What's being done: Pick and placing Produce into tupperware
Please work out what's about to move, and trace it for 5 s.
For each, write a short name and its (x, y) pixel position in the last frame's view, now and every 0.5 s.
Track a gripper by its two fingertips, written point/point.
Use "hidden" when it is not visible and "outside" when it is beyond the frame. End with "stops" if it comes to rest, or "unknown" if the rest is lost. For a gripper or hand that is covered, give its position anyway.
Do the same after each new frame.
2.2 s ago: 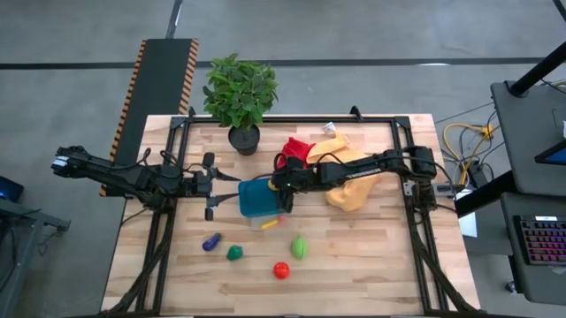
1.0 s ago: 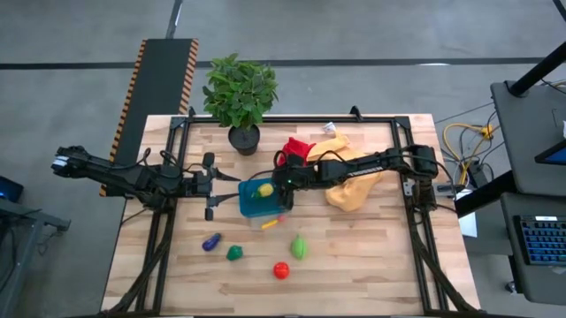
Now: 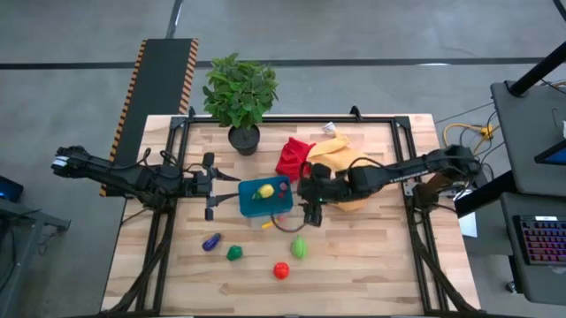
robot's right gripper: (299, 203)/(302, 190) (302, 216)/(308, 204) (303, 228)/(312, 220) (299, 247)/(308, 240) (299, 250)/(310, 244) (285, 258)/(300, 249) (290, 252)/(309, 242) (291, 251)/(310, 242) (292, 248)/(309, 241) stops

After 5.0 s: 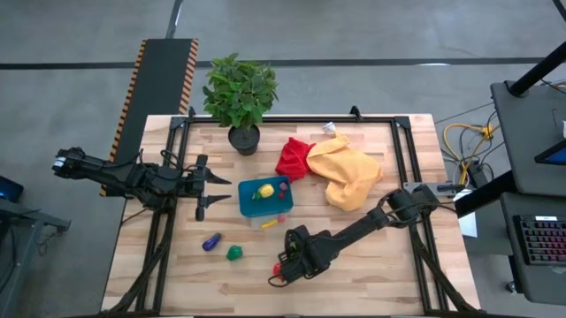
light green toy vegetable: (297, 246) hidden hidden hidden hidden hidden hidden (279, 186) stops
robot's right gripper: (294, 247)/(305, 242) (287, 236)/(297, 229) (271, 211)/(281, 202) (273, 191)/(282, 183) (275, 187)/(283, 179) (274, 190)/(283, 181) (272, 190)/(282, 179) (277, 201)/(284, 188) (287, 247)/(289, 230) (291, 238)/(290, 222) (291, 235)/(293, 221)

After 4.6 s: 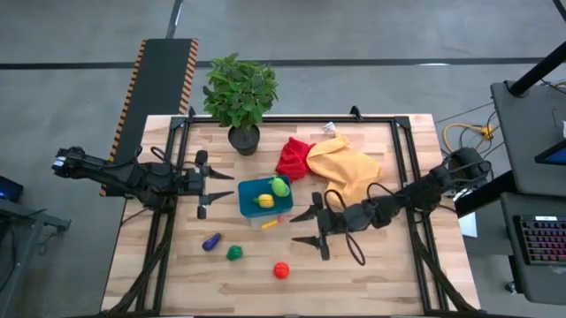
small pink toy produce: (281, 218) (281, 218) (281, 218) (281, 218) (281, 218) (281, 218) (281, 218) (281, 218) (281, 218) (280, 213) (279, 207)
robot's right gripper: (291, 238)/(290, 222) (290, 236)/(292, 223) (285, 237)/(290, 226) (281, 222)/(290, 214) (280, 221)/(290, 216) (279, 219)/(289, 214) (278, 219)/(288, 214) (278, 217)/(286, 213) (280, 218)/(284, 216) (281, 224)/(284, 222) (274, 219)/(277, 216)

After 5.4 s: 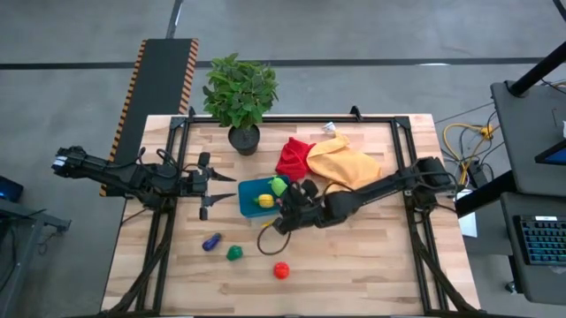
light green toy vegetable: (279, 186) (279, 186) (279, 186) (279, 186) (279, 186) (279, 186) (278, 186) (277, 186) (274, 187) (266, 192) (258, 197)
robot's right gripper: (278, 202)/(280, 199) (284, 202)/(286, 199) (285, 201)/(287, 198) (284, 202)/(288, 197) (279, 211)/(285, 203) (267, 241)/(267, 224) (269, 243)/(268, 229) (269, 235)/(269, 222) stops

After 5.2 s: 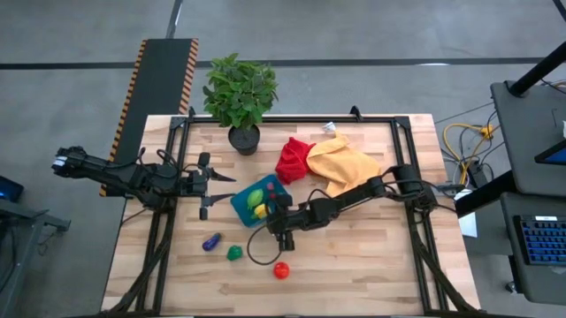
thin yellow-orange toy vegetable: (269, 224) (269, 224) (269, 224) (269, 225) (270, 225) (271, 225) hidden hidden (267, 236) (267, 213) (267, 185)
robot's right gripper: (271, 231)/(271, 219) (276, 230)/(277, 218) (275, 235)/(277, 223) (274, 231)/(277, 220) (273, 231)/(275, 219) (274, 230)/(275, 224) (274, 228)/(274, 226) (275, 229)/(275, 229) (276, 235)/(276, 235) (272, 217)/(272, 217) (274, 189)/(274, 189)

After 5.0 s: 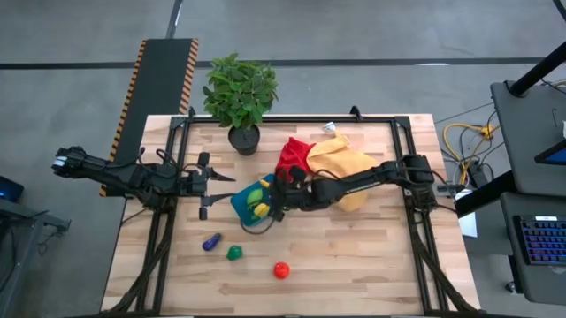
robot's right gripper: (274, 189)/(274, 189) (278, 189)/(278, 189) (277, 190)/(279, 188) (264, 195)/(268, 186) (282, 231)/(282, 218) (293, 261)/(292, 245) (286, 280)/(286, 255) (279, 286)/(280, 264) (281, 279)/(282, 258) stops

